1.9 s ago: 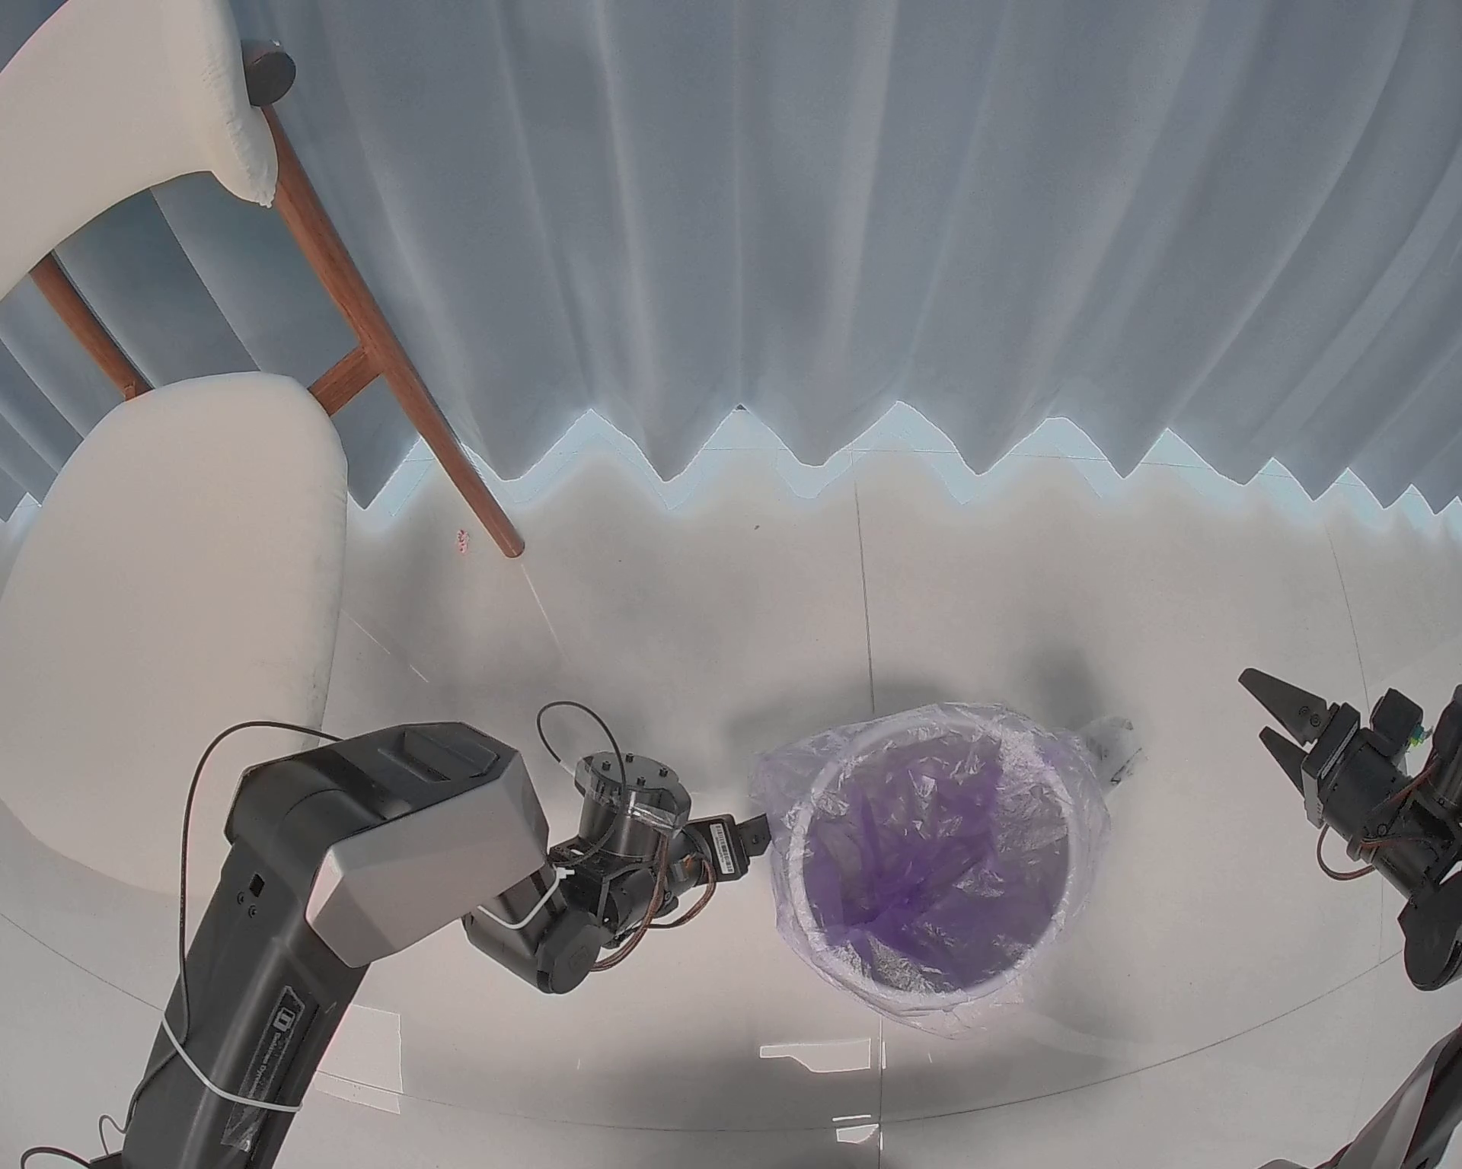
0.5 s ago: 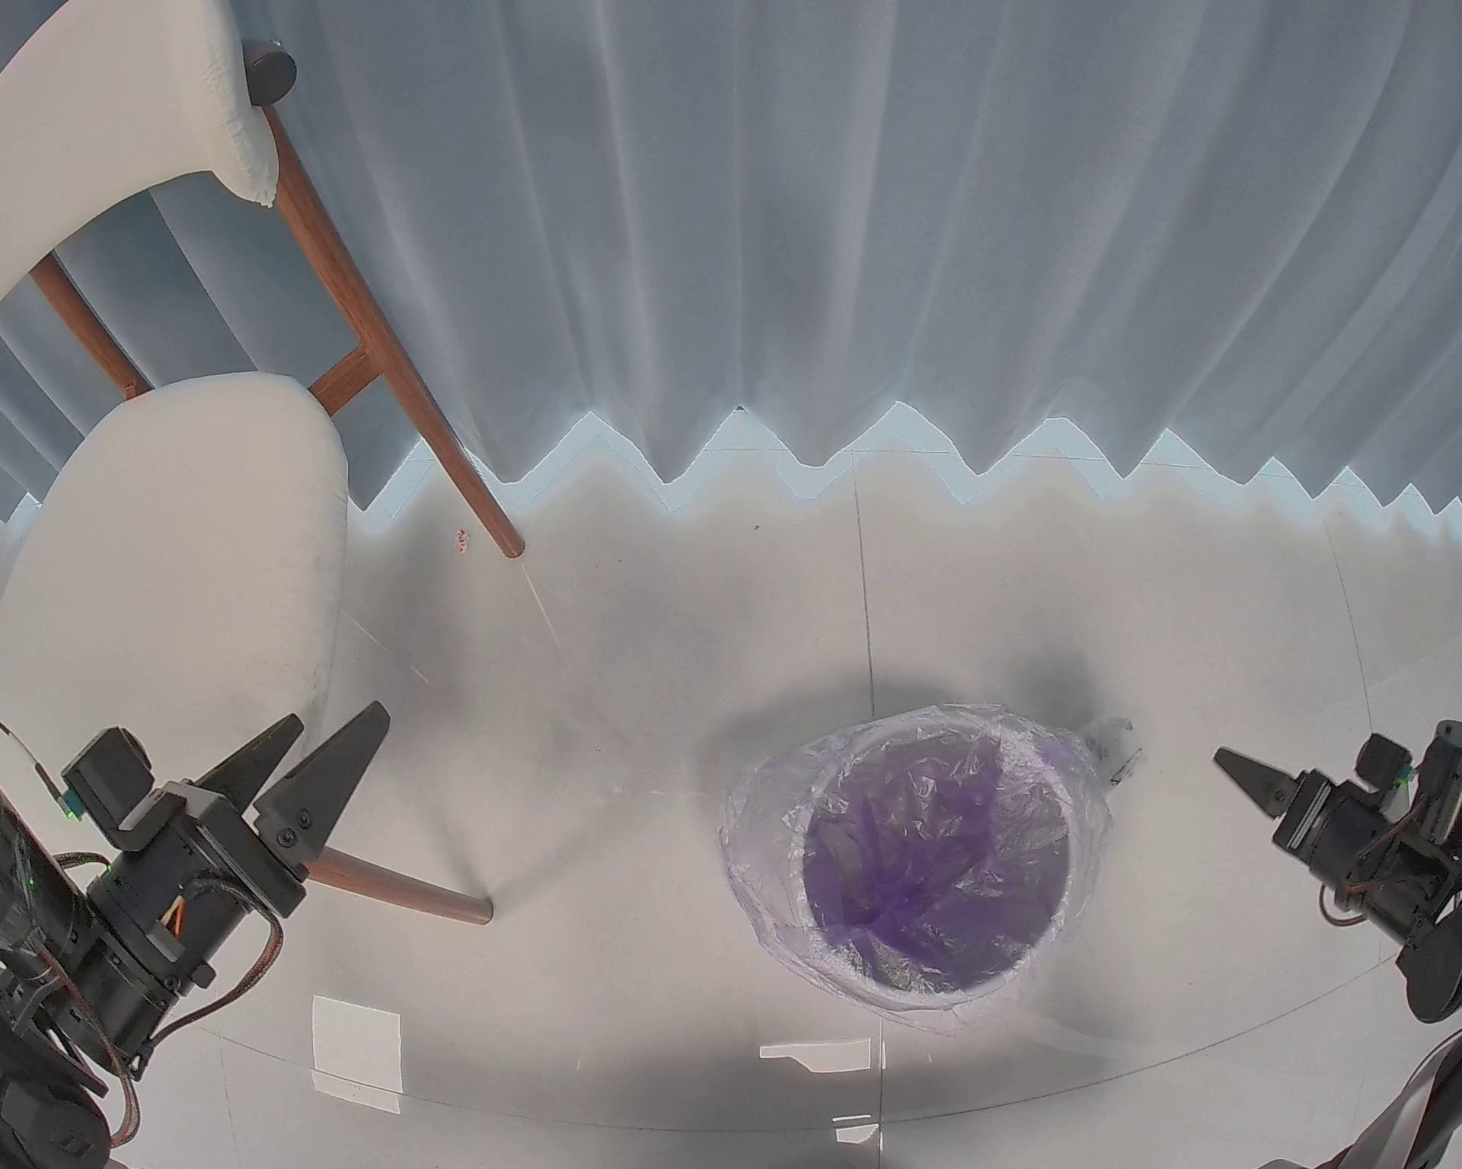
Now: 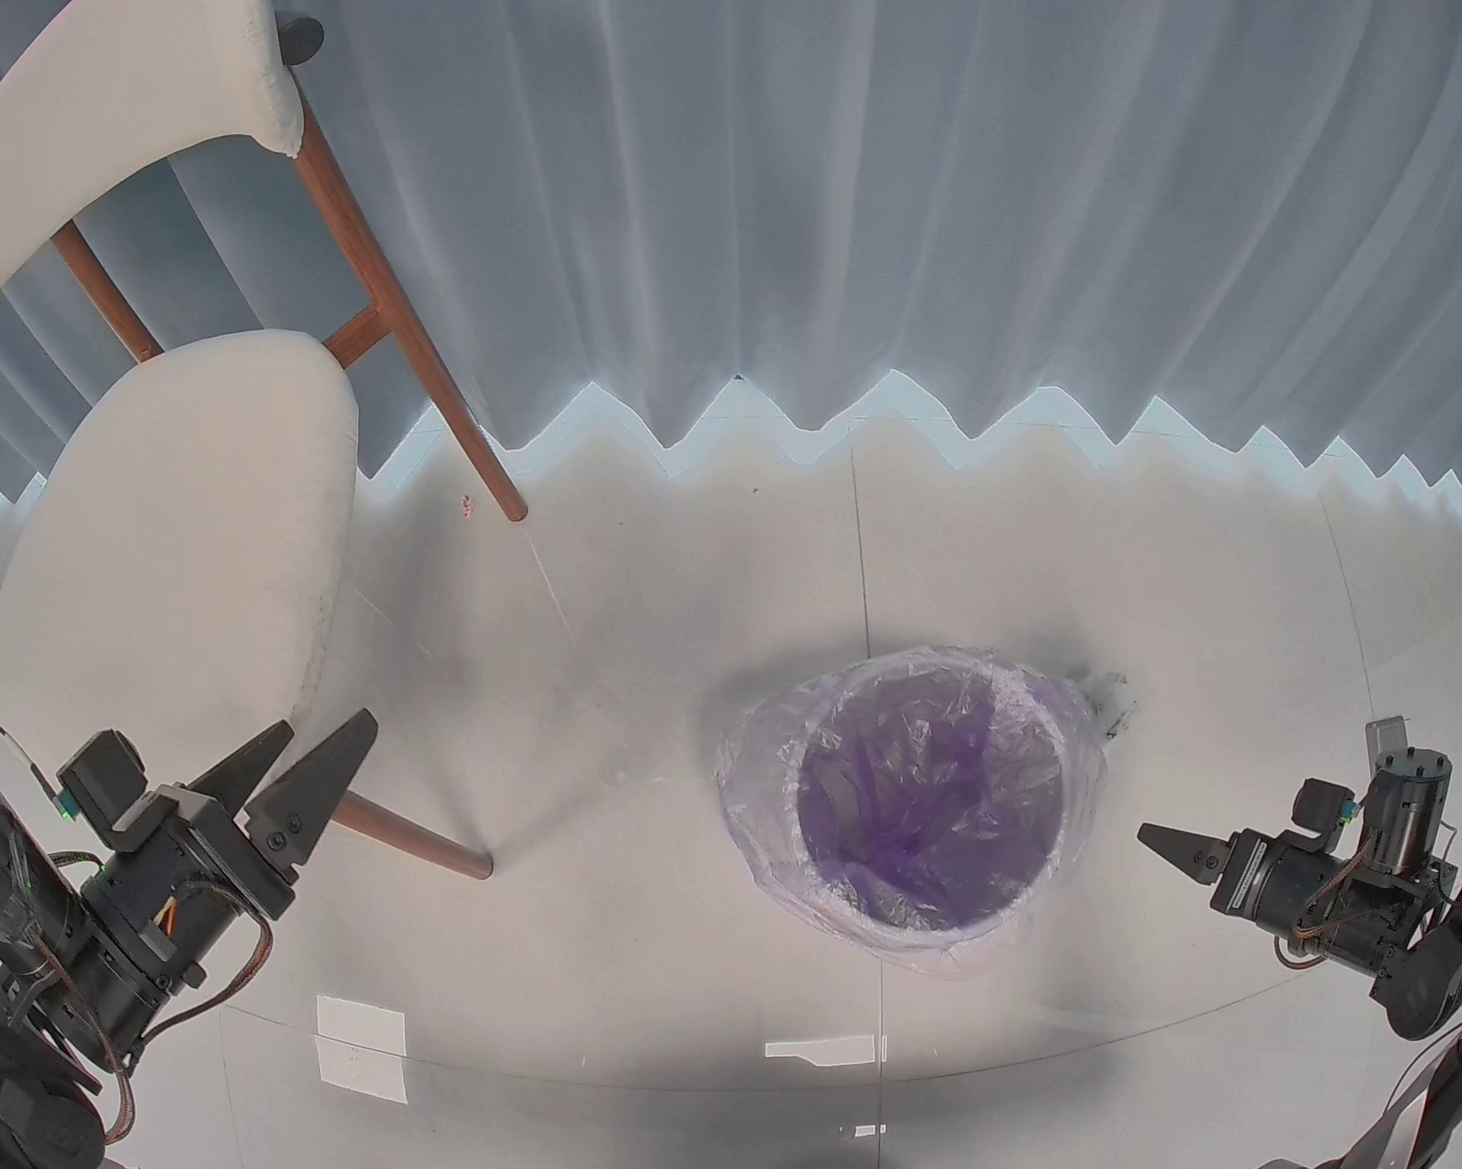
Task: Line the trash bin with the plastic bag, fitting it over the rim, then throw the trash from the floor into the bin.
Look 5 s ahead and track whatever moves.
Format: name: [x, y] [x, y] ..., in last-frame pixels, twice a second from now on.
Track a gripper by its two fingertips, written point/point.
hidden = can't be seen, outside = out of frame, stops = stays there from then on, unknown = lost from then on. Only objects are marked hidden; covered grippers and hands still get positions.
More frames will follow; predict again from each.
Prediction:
purple plastic bag: [914, 804] [909, 694] [903, 647] stops
round white trash bin: [930, 799] [923, 689] [917, 640] stops
crumpled white paper: [1094, 712] [1081, 632] [1075, 602] stops
robot's left gripper: [288, 731]/[367, 726] [293, 759]/[379, 757] [289, 763]/[377, 757] [300, 774]/[391, 769] [308, 783]/[402, 776] [303, 788]/[398, 778] [305, 790]/[400, 780] [354, 814]/[455, 818] [523, 890]/[621, 890] [687, 778]/[721, 772] [711, 753]/[760, 741]
robot's right gripper: [1147, 838]/[1206, 857] [1103, 852]/[1165, 866] [1105, 779]/[1154, 822] [1089, 686]/[1122, 744] [1063, 664]/[1091, 720] [1051, 692]/[1052, 695] [1064, 727]/[1066, 730] [1066, 723]/[1111, 766] [1170, 679]/[1203, 745] [1229, 637]/[1255, 712] [1240, 628]/[1264, 704]

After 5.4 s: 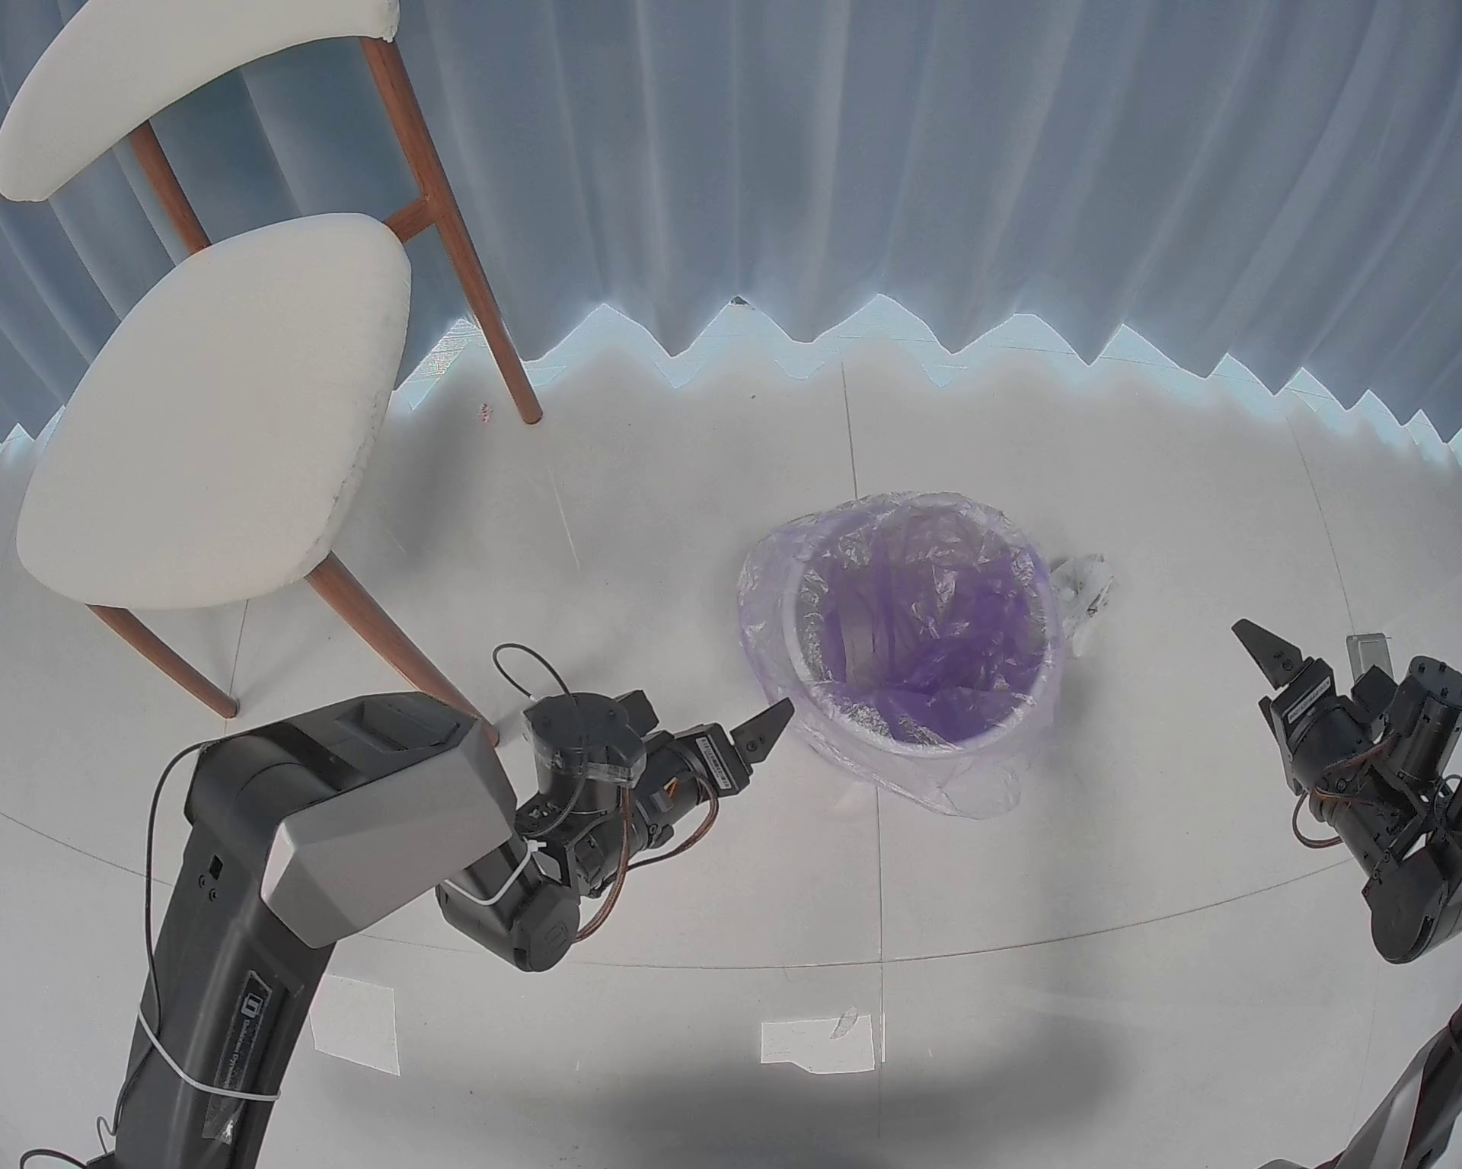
purple plastic bag: [902, 646] [907, 643] [908, 645] [906, 650] [904, 653] [902, 653] [902, 653] [903, 657] [907, 689] [910, 761] [899, 787]
round white trash bin: [918, 632] [920, 627] [920, 626] [919, 626] [918, 626] [918, 626] [918, 626] [919, 629] [925, 663] [932, 741] [921, 770]
crumpled white paper: [1074, 598] [1074, 598] [1074, 598] [1074, 598] [1074, 598] [1074, 598] [1074, 598] [1075, 601] [1081, 628] [1091, 687] [1085, 710]
robot's left gripper: [705, 730]/[786, 708] [729, 700]/[808, 676] [762, 691]/[766, 690] [722, 735]/[726, 733] [700, 742]/[740, 725] [633, 786]/[716, 754] [458, 637]/[545, 585] [168, 623]/[198, 566] [138, 650]/[177, 626] [145, 683]/[192, 662] [149, 687]/[207, 676]
robot's right gripper: [1241, 634]/[1265, 710] [1250, 639]/[1273, 715] [1258, 644]/[1281, 721] [1266, 649]/[1288, 727] [1272, 654]/[1294, 732] [1274, 673]/[1297, 751] [1296, 693]/[1324, 768] [1330, 689]/[1363, 764] [1266, 698]/[1323, 736] [1199, 750]/[1265, 769] [1086, 817]/[1159, 838]

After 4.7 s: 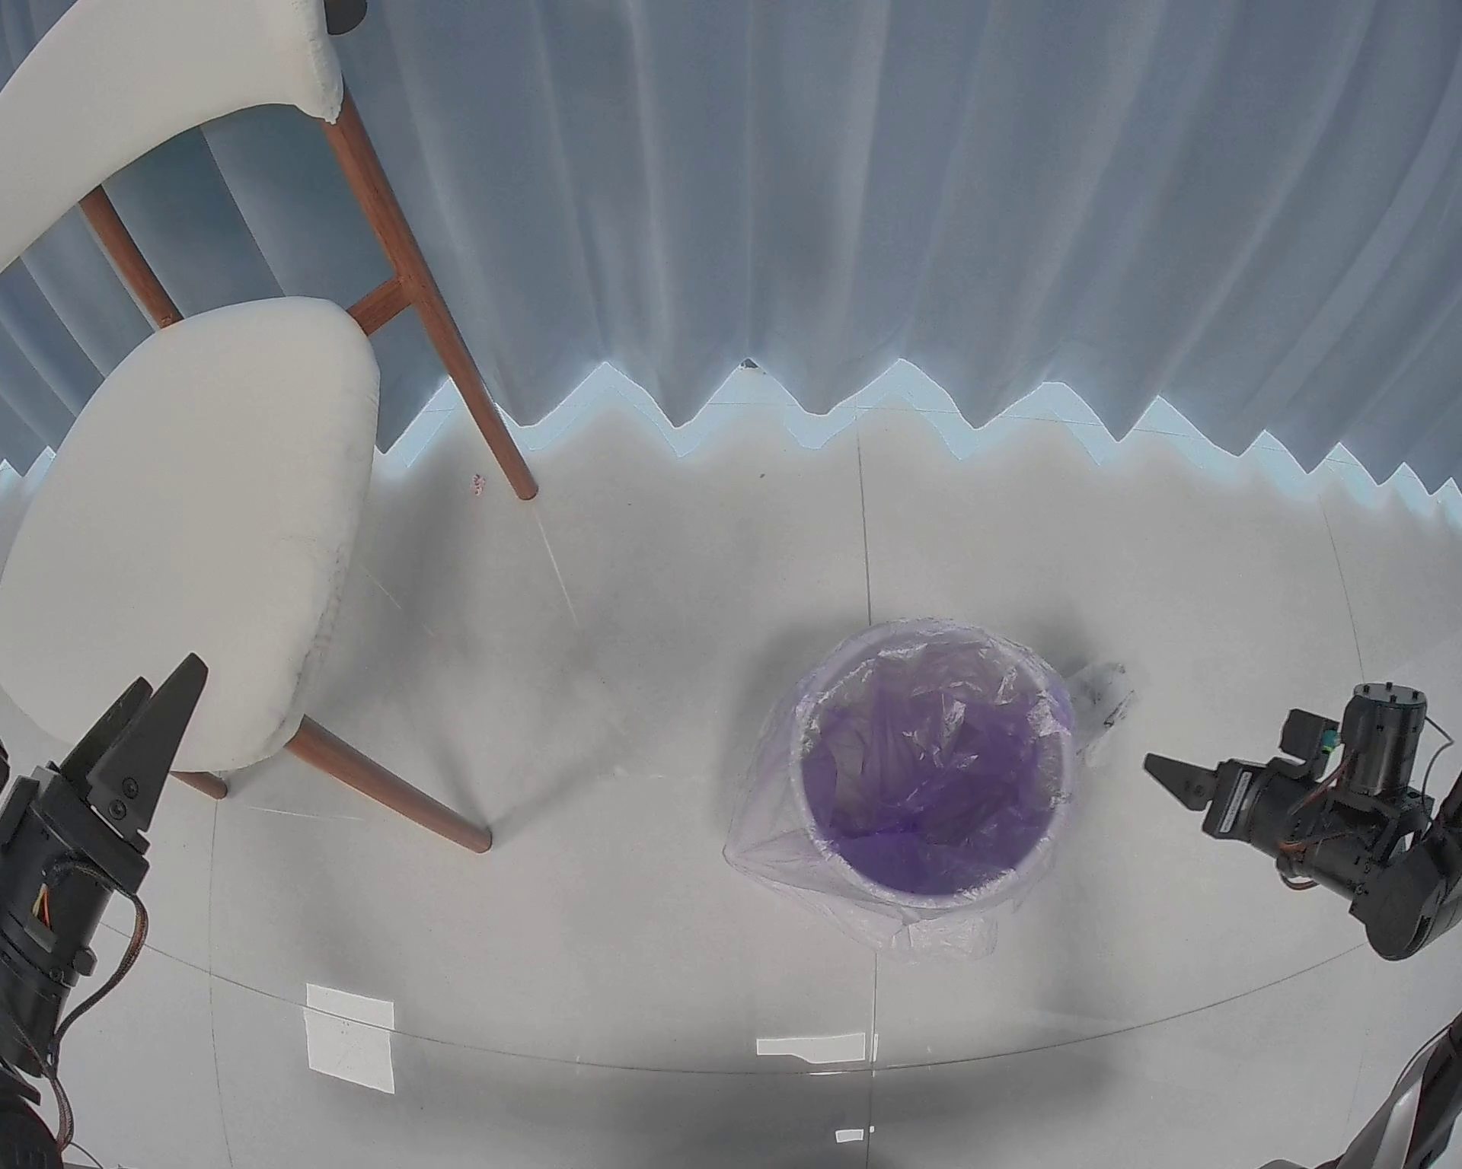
purple plastic bag: [909, 785] [892, 789] [874, 792] [858, 792] [840, 813] [842, 835] [845, 838] [865, 833] [882, 829] stops
round white trash bin: [934, 767] [913, 771] [891, 775] [868, 787] [851, 816] [853, 841] [854, 845] [876, 840] [893, 836] stops
crumpled white paper: [1094, 708] [1079, 711] [1063, 714] stops
robot's left gripper: [147, 687]/[198, 671] [151, 689]/[210, 677] [153, 693]/[213, 680] [149, 692]/[208, 677] [146, 691]/[205, 676] [144, 689]/[201, 674] [142, 690]/[200, 673] [141, 690]/[200, 673] [174, 714]/[236, 705] [413, 886]/[493, 899] [542, 896]/[625, 892]
robot's right gripper: [1150, 767]/[1220, 776] [1037, 826]/[1112, 863] [925, 834]/[1007, 873] [923, 828]/[984, 861] [966, 812]/[978, 814] [941, 752]/[952, 745] [928, 750]/[937, 741] [906, 767]/[969, 715] [995, 708]/[1064, 671] [1145, 688]/[1207, 684] [1217, 686]/[1275, 691]

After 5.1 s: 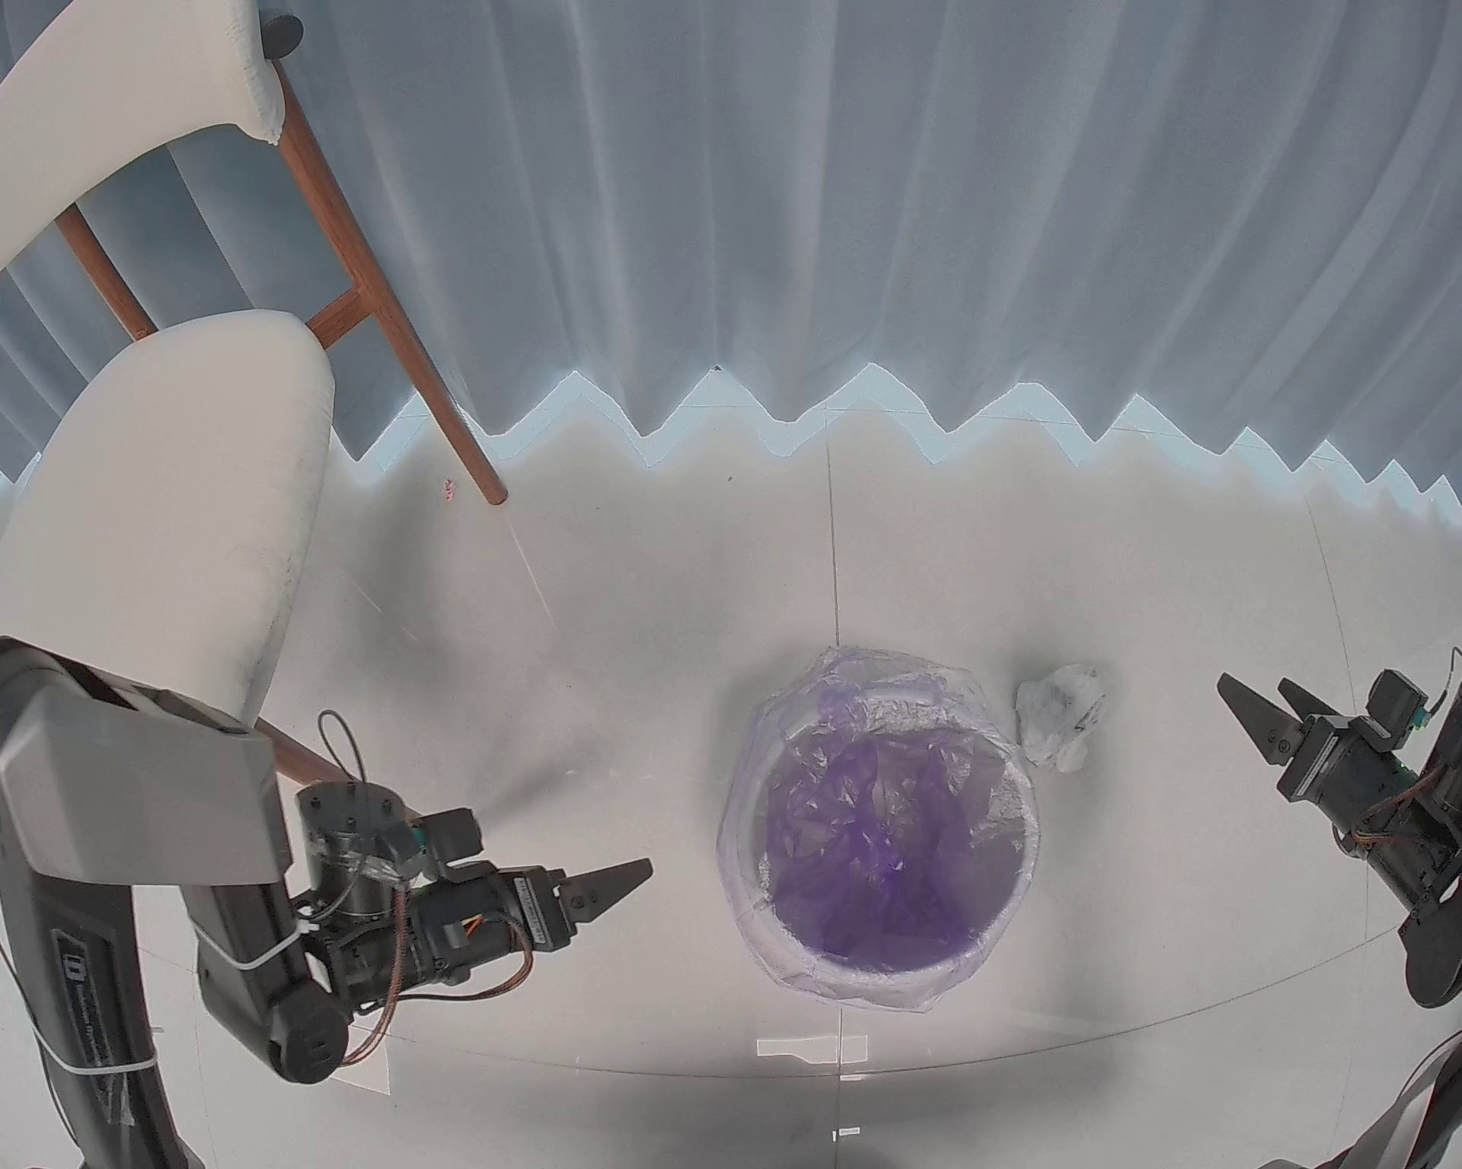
robot's left gripper: [563, 879]/[645, 873] [630, 832]/[705, 825] [679, 829]/[753, 823] [724, 816]/[727, 815] [718, 838]/[722, 838] [723, 842]/[727, 841] [675, 837]/[756, 816] [612, 861]/[696, 842] [500, 763]/[583, 729] [322, 725]/[374, 692] [174, 738]/[245, 727]
robot's right gripper: [1227, 687]/[1284, 695] [1245, 676]/[1300, 686] [1246, 676]/[1301, 686] [1246, 678]/[1300, 689] [1245, 678]/[1300, 689] [1249, 680]/[1304, 692] [1253, 680]/[1308, 691] [1261, 688]/[1316, 700] [1271, 683]/[1328, 700] [1235, 711]/[1297, 732] [1164, 692]/[1227, 713]

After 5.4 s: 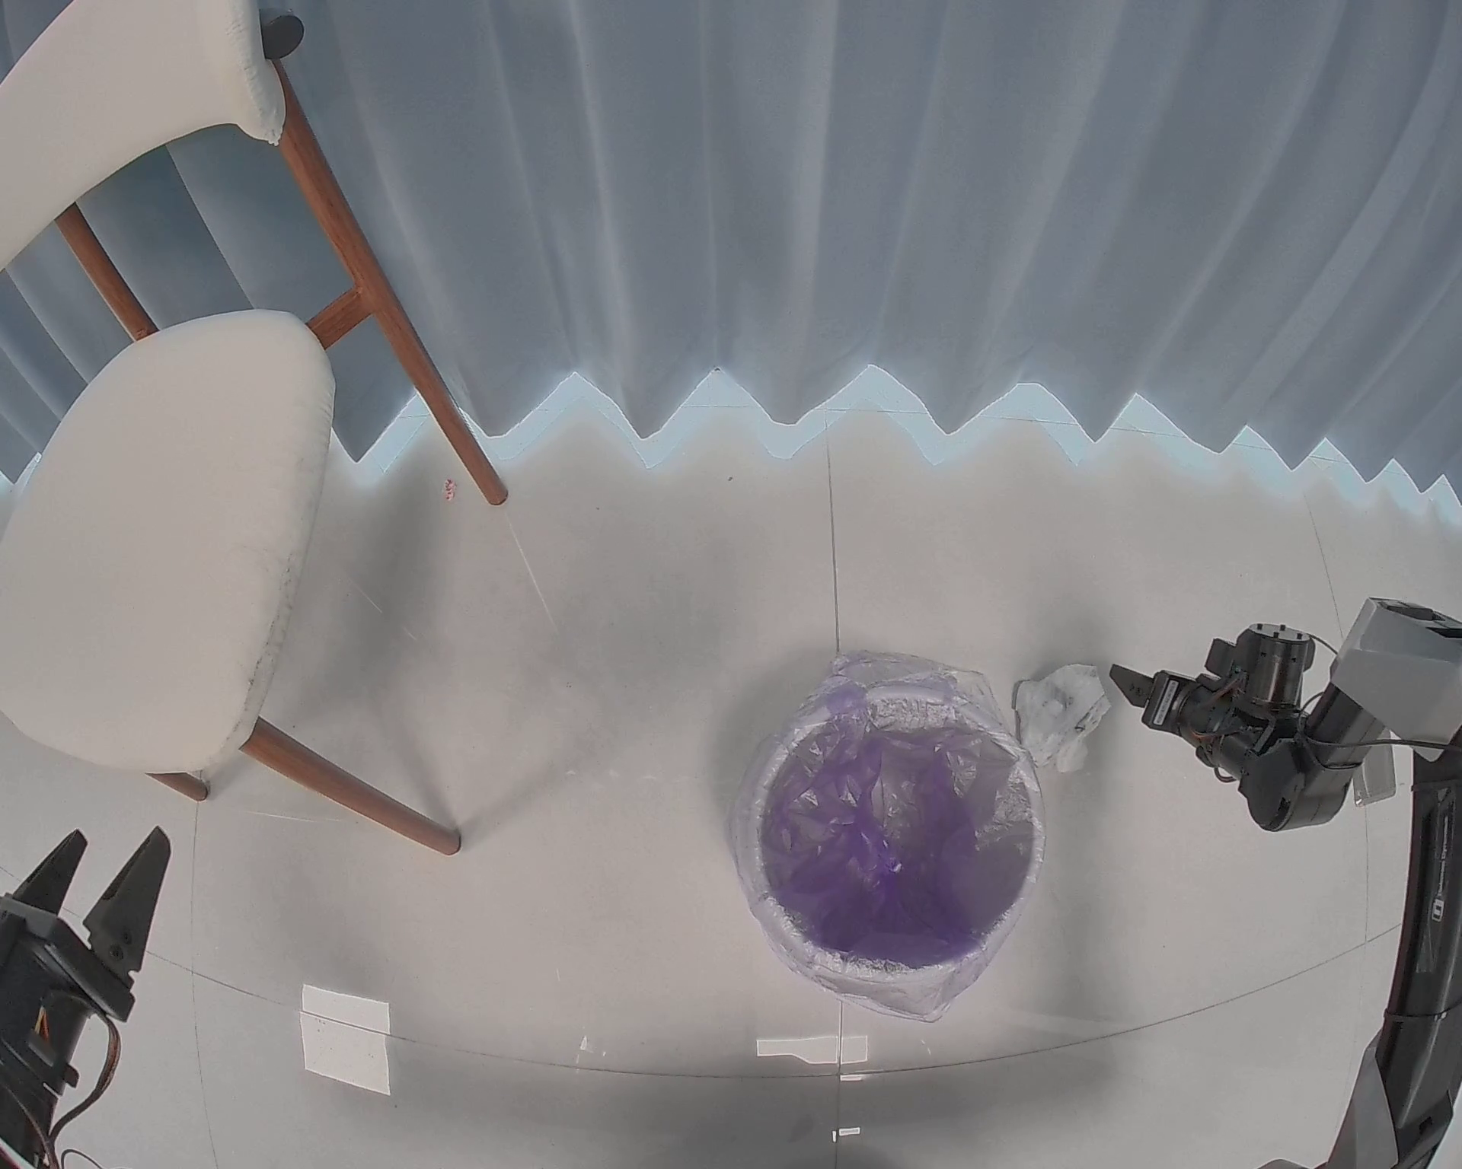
crumpled white paper: [1060, 715] [1070, 714] [1081, 713] [1115, 680] [1092, 678] [991, 747] [924, 817] [897, 812] stops
robot's left gripper: [84, 837]/[163, 840] [55, 939]/[141, 972] [64, 987]/[158, 1025] [66, 988]/[163, 1030] [75, 990]/[177, 1042] stops
robot's right gripper: [1117, 674]/[1181, 690] [1066, 676]/[1130, 688] [1094, 686]/[1099, 687] [1158, 647]/[1164, 649] [1125, 609]/[1132, 608] [1013, 676]/[1021, 673] [939, 775]/[947, 771] [904, 797]/[971, 765] [1039, 640]/[1123, 623] [1294, 638]/[1356, 635] [1392, 891]/[1458, 849]

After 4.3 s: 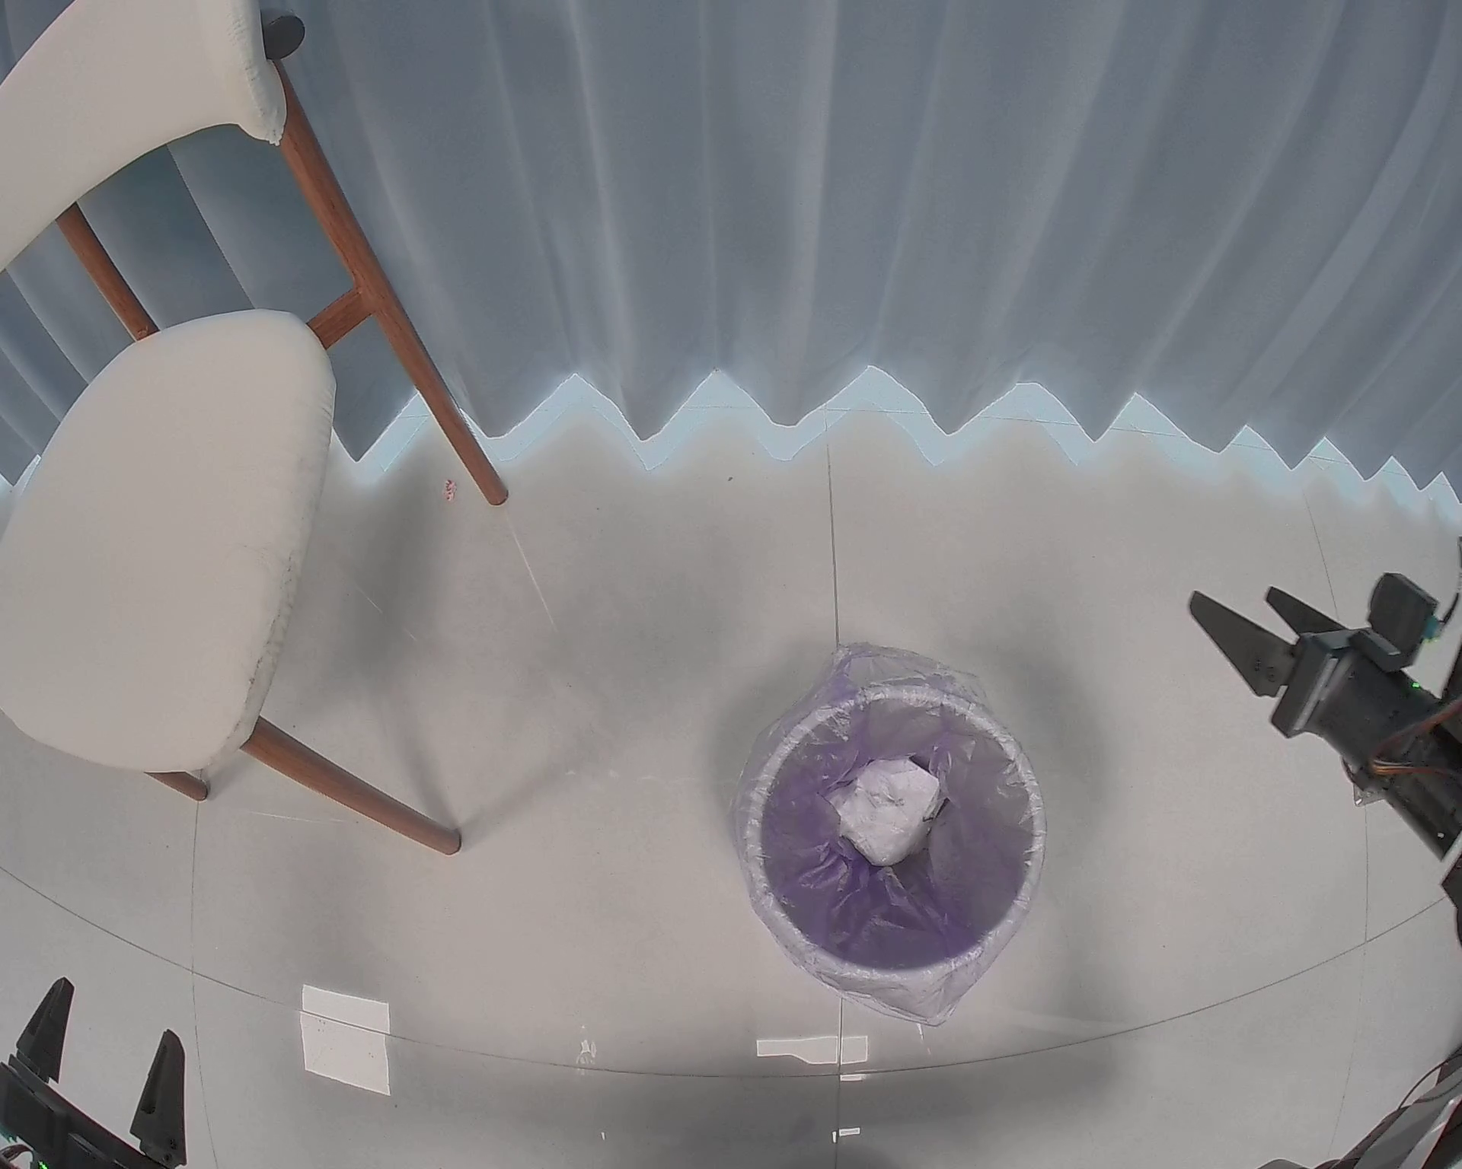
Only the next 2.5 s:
robot's right gripper: [1202, 608]/[1274, 607] [1378, 784]/[1435, 745] [1374, 973]/[1451, 923] [1387, 968]/outside stops

